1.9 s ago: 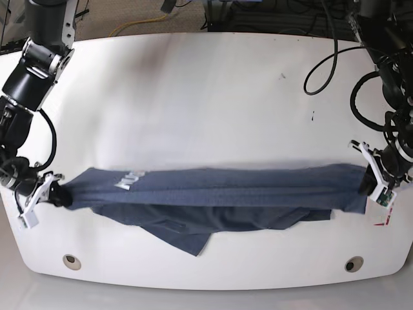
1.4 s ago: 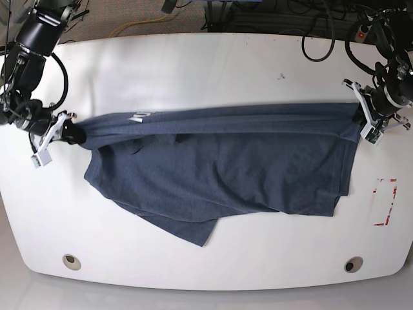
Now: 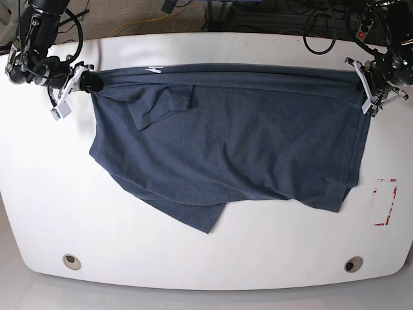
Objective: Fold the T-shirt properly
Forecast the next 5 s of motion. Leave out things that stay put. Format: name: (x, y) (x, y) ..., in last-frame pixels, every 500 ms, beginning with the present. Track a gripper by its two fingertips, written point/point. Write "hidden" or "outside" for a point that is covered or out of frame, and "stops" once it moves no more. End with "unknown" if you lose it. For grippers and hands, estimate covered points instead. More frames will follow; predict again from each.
dark blue T-shirt: (229, 137) (230, 139) (232, 140) (232, 141) (232, 141) (230, 135) (229, 124) (230, 115) stops
robot's left gripper: (362, 95)/(361, 95) (365, 118)/(364, 118) (364, 118)/(359, 116) (376, 137)/(348, 126) (372, 121)/(344, 109) (369, 113)/(346, 104) (364, 85)/(343, 73) (373, 91)/(349, 77) (379, 120)/(352, 105) (381, 146)/(354, 134) (377, 138)/(350, 126)
robot's right gripper: (98, 87)/(97, 88) (96, 112)/(95, 112) (99, 119)/(92, 119) (104, 109)/(86, 113) (115, 92)/(97, 94) (109, 93)/(107, 93) (89, 78)/(87, 78) (89, 82)/(73, 85) (80, 112)/(64, 114) (93, 157)/(75, 159) (103, 156)/(85, 159)

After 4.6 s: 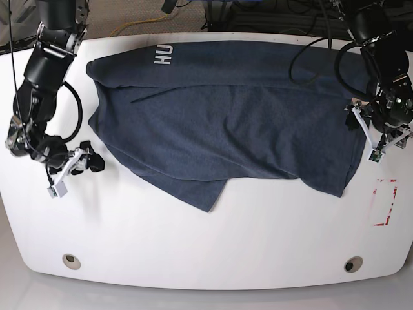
robot's left gripper: (380, 145)/(353, 134) (373, 135)/(347, 124) (367, 116)/(341, 104) (357, 99)/(337, 88) (355, 97)/(336, 87) (348, 97)/(329, 86) (348, 96)/(329, 85) (345, 96)/(326, 86) (345, 96)/(326, 86) stops
robot's right gripper: (98, 168)/(80, 169) (108, 152)/(90, 157) (131, 102)/(115, 110) (133, 96)/(118, 102) (130, 99)/(129, 99) (128, 119)/(128, 120) (133, 115)/(118, 122) (133, 97)/(117, 104) (127, 105)/(127, 106) (111, 122)/(111, 122) (108, 136)/(92, 140)

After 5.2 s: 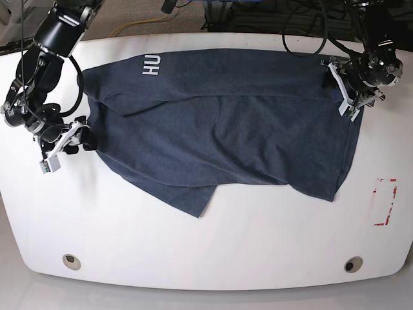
dark blue T-shirt: (225, 121) (225, 121) (225, 121) (225, 121) (225, 121) (225, 121) (225, 121) (224, 127) (221, 130) (218, 117) (215, 103)
robot's left gripper: (345, 96)/(325, 86) (346, 109)/(326, 97) (359, 110)/(338, 100) (378, 140)/(345, 126) (378, 164)/(350, 168) (358, 172)/(334, 179) (340, 175)/(338, 175) (345, 178)/(344, 178) (347, 170)/(346, 169) (345, 149)/(345, 149) (349, 111)/(348, 110)
robot's right gripper: (93, 152)/(77, 154) (99, 183)/(85, 182) (130, 169)/(115, 169) (124, 167)/(123, 167) (124, 167)/(123, 167) (123, 167)/(123, 167) (123, 168)/(123, 168) (113, 189)/(112, 189) (99, 196)/(99, 197) (79, 183)/(78, 184) (80, 144)/(80, 144)

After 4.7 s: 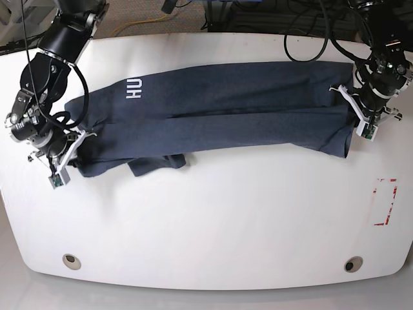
dark blue T-shirt: (216, 112) (214, 100) (213, 95) (213, 95) (213, 95) (208, 110) (206, 114) stops
robot's left gripper: (351, 132)/(351, 132) (348, 100)/(347, 100) (363, 95)/(336, 81) (383, 110)/(355, 100) (341, 102)/(321, 89) (338, 125)/(320, 114) (333, 127)/(315, 114) stops
robot's right gripper: (81, 166)/(80, 166) (85, 132)/(84, 132) (96, 107)/(81, 109) (87, 118)/(68, 121) (111, 128)/(92, 130) (92, 127)/(75, 127) (115, 166)/(98, 167) (145, 160)/(130, 162) (134, 160)/(118, 163) (124, 160)/(109, 161) (138, 160)/(135, 160)

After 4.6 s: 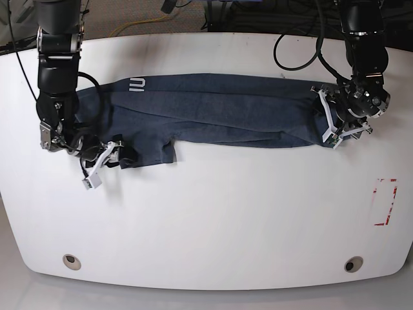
robot's left gripper: (332, 125)/(313, 111) (332, 124)/(313, 111) (330, 123)/(312, 110) (329, 123)/(311, 110) (330, 123)/(311, 111) (328, 124)/(310, 111) (354, 135)/(330, 124) (360, 120)/(333, 116) (349, 118)/(324, 115) (347, 114)/(328, 112) (329, 119)/(327, 119)
robot's right gripper: (133, 159)/(118, 161) (137, 161)/(136, 161) (114, 156)/(113, 156) (102, 128)/(102, 128) (99, 111)/(82, 113) (117, 115)/(94, 122) (131, 112)/(112, 115) stops

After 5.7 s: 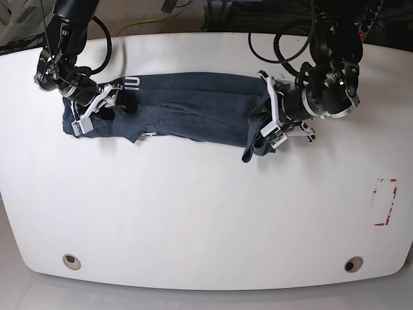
dark blue T-shirt: (179, 110) (175, 110) (172, 111) (169, 111) stops
robot's left gripper: (259, 124)/(257, 122) (214, 123)/(213, 120) (195, 135)/(177, 106) (242, 159)/(224, 133) (260, 128)/(246, 109) (259, 127)/(245, 108) (254, 131)/(240, 112) (253, 136)/(238, 116) (267, 156)/(249, 138) (262, 135)/(260, 133) (263, 126)/(262, 125)
robot's right gripper: (131, 112)/(112, 115) (131, 112)/(112, 115) (131, 114)/(112, 117) (120, 130)/(99, 134) (139, 138)/(119, 146) (210, 135)/(193, 150) (215, 120)/(197, 134) (174, 126)/(155, 138) (93, 151)/(73, 154) (67, 128)/(55, 121) (87, 132)/(75, 126)

